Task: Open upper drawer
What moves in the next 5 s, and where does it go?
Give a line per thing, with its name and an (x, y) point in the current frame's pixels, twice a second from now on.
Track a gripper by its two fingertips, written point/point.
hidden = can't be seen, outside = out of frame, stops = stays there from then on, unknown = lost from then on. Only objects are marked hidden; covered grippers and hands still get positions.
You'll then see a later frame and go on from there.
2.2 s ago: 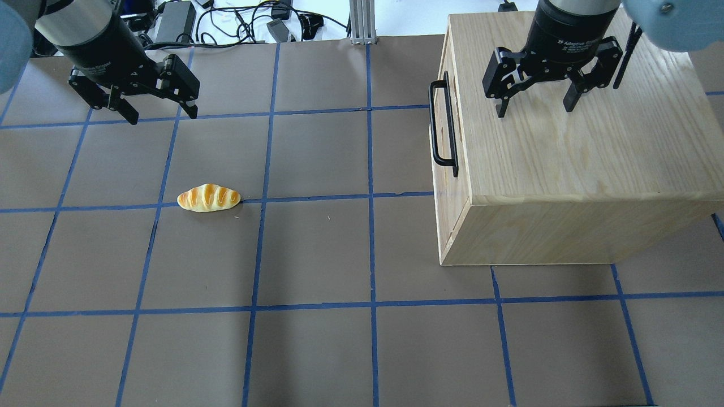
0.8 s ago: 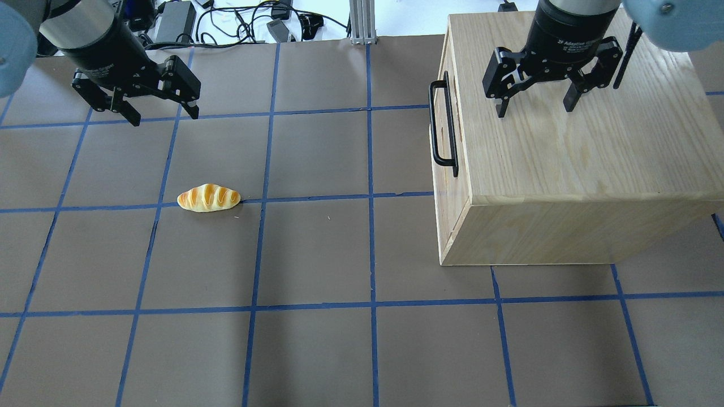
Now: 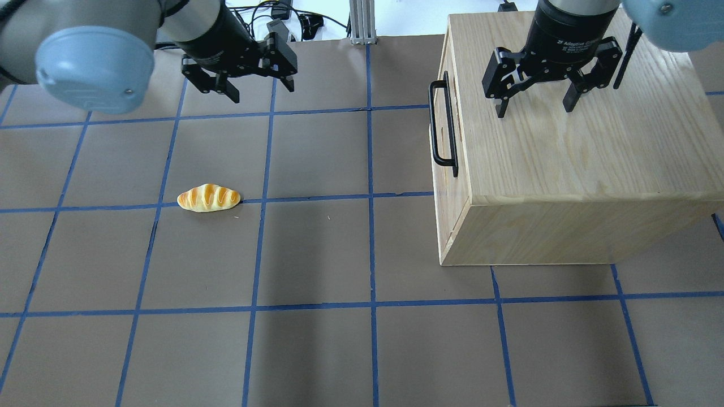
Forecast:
wooden upper drawer with black handle: (539, 129) (539, 129) (539, 129) (539, 129) (539, 129) (539, 129) (538, 129) (534, 129) (527, 129) (519, 129) (511, 130)
robot's left gripper: (239, 98)/(289, 87) (325, 104)/(374, 96) (366, 112)/(414, 104) (382, 120)/(430, 113) (386, 122)/(434, 115) (389, 125)/(436, 118) (390, 127)/(437, 121) (385, 125)/(431, 120) (376, 120)/(423, 116) (371, 119)/(418, 115) (365, 116)/(412, 114)

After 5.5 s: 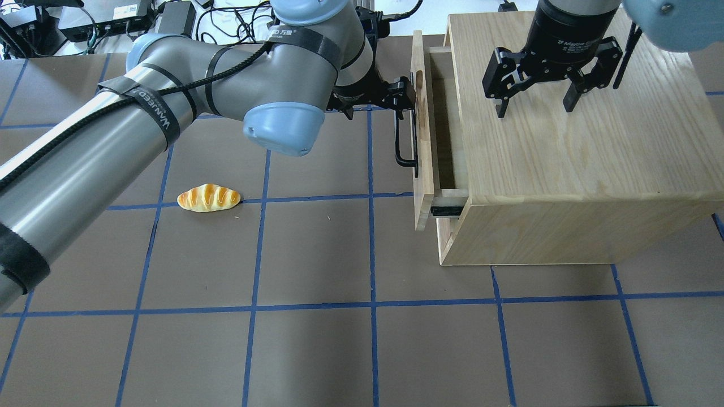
wooden upper drawer with black handle: (503, 130) (494, 130) (485, 130) (479, 130) (468, 131) (458, 131) (449, 131) (442, 131) (435, 131) (430, 132) (424, 132)
robot's left gripper: (354, 115)/(400, 114) (342, 112)/(388, 112) (333, 112)/(379, 111) (324, 111)/(370, 111) (315, 109)/(361, 110) (305, 106)/(351, 108) (299, 104)/(344, 107) (291, 103)/(336, 106) (284, 104)/(330, 108) (282, 104)/(328, 109) (275, 105)/(321, 110)

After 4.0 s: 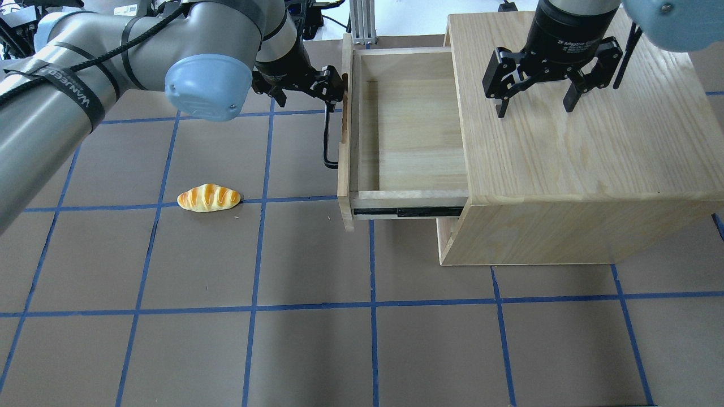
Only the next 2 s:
robot's left gripper: (285, 103)/(330, 108) (283, 104)/(328, 109) (276, 105)/(321, 110) (261, 108)/(309, 113) (213, 110)/(266, 112)

